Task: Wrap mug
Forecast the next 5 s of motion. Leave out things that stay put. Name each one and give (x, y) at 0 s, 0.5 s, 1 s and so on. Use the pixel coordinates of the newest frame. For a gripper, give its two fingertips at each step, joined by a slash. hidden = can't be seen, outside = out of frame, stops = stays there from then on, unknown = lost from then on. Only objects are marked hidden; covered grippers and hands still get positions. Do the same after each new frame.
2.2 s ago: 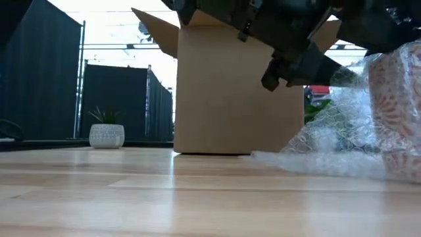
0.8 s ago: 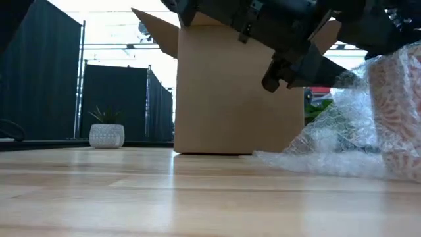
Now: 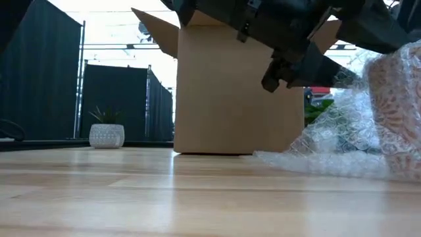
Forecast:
orange patterned mug: (397, 117) (400, 117) (403, 117) (409, 116) (414, 115) (415, 113) (412, 113) (408, 112) (407, 112) (405, 112) (404, 111)
bubble wrap sheet: (363, 122) (364, 120) (365, 118) (367, 117) (369, 116) (370, 116) (363, 113) (347, 105) (352, 103) (348, 107) (347, 107)
left gripper: (363, 83)/(401, 49) (316, 90)/(346, 67) (269, 97)/(290, 86) (254, 116)/(272, 113) (258, 149)/(278, 149) (268, 157)/(277, 156) (275, 132)/(281, 131) (328, 49)/(335, 45) (366, 31)/(372, 26) (376, 34)/(382, 30) (372, 38)/(378, 33)
right gripper: (397, 50)/(416, 43) (397, 54)/(416, 48) (397, 57)/(417, 53) (401, 57)/(418, 54) (394, 64)/(416, 58) (391, 64)/(416, 57) (389, 62)/(414, 55) (387, 63)/(412, 56) (390, 58)/(414, 50) (396, 43)/(417, 36) outside

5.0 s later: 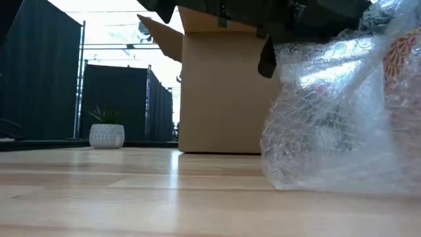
orange patterned mug: (404, 111) (404, 111) (404, 111) (404, 111) (406, 109) (404, 109) (405, 108) (395, 110) (386, 111) (378, 112) (378, 112)
bubble wrap sheet: (347, 107) (347, 107) (350, 104) (358, 99) (353, 96) (354, 89) (357, 85) (346, 94) (336, 103) (327, 111) (329, 111)
left gripper: (372, 38)/(378, 33) (370, 39)/(377, 34) (372, 31)/(378, 26) (370, 24)/(376, 20) (372, 20)/(379, 15) (382, 5)/(388, 1) outside outside outside (385, 50)/(406, 31) (384, 54)/(406, 34)

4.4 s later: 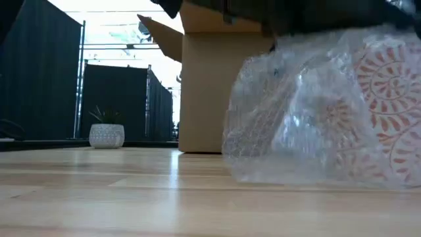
bubble wrap sheet: (327, 111) (328, 111) (330, 111) (331, 111) (332, 111) (354, 102) (363, 100) (366, 98) (377, 101) (380, 102) (380, 100)
left gripper: (385, 49)/(406, 31) (384, 53)/(406, 33) (383, 57)/(405, 36) (384, 59)/(406, 37) (385, 60)/(409, 37) (353, 25)/(370, 10) (296, 62)/(315, 45) (332, 43)/(356, 15) (353, 59)/(382, 35) (357, 65)/(390, 42) (359, 65)/(394, 41)
right gripper: (408, 43)/(420, 36) (406, 43)/(419, 36) (404, 43)/(419, 36) (402, 43)/(418, 36) (399, 42)/(417, 36) (391, 37)/(414, 34) (389, 36)/(413, 32) (388, 38)/(413, 33) (383, 42)/(409, 37) (382, 44)/(409, 39) (382, 46)/(409, 40)

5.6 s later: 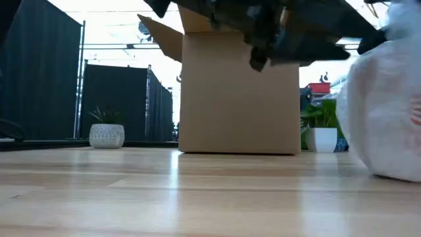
bubble wrap sheet: (384, 104) (383, 103) (384, 103) (385, 104) (384, 105) (382, 107) (382, 107) (380, 107) (376, 106) (374, 106) (372, 106)
left gripper: (350, 56)/(383, 36) (359, 58)/(395, 33) (365, 61)/(399, 37) (372, 65)/(404, 41) (372, 65)/(406, 41) (369, 63)/(402, 39) (357, 55)/(388, 34) (355, 62)/(380, 45) (354, 63)/(377, 46) (349, 66)/(371, 51) (343, 71)/(363, 58)
right gripper: (359, 52)/(395, 46) (355, 50)/(393, 46) (360, 51)/(397, 46) (365, 53)/(400, 46) (363, 53)/(399, 47) (360, 54)/(397, 47) (359, 53)/(395, 47) (357, 53)/(393, 46) (353, 51)/(389, 44) (350, 47)/(386, 43) (348, 43)/(383, 42)

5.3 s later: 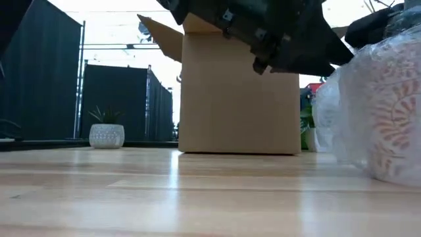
left gripper: (339, 74)/(358, 62) (359, 58)/(378, 46) (375, 46)/(393, 33) (374, 53)/(393, 36) (374, 60)/(393, 38) (374, 62)/(393, 37) (372, 61)/(393, 34) (372, 55)/(397, 30) (371, 56)/(397, 30) (370, 55)/(397, 29) (372, 52)/(402, 25)
right gripper: (346, 41)/(382, 42) (349, 41)/(384, 41) (353, 39)/(387, 38) (361, 28)/(392, 31) (370, 17)/(397, 24) (363, 5)/(396, 13) (359, 3)/(395, 7) outside outside outside outside

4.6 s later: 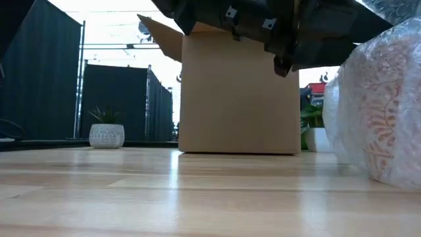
right gripper: outside outside (382, 8)/(409, 11) (394, 19)/(411, 13) (367, 41)/(392, 33) (361, 47)/(387, 39) (363, 46)/(389, 35) (369, 42)/(394, 32) (381, 33)/(401, 29) (392, 24)/(408, 26) (389, 20)/(406, 26)

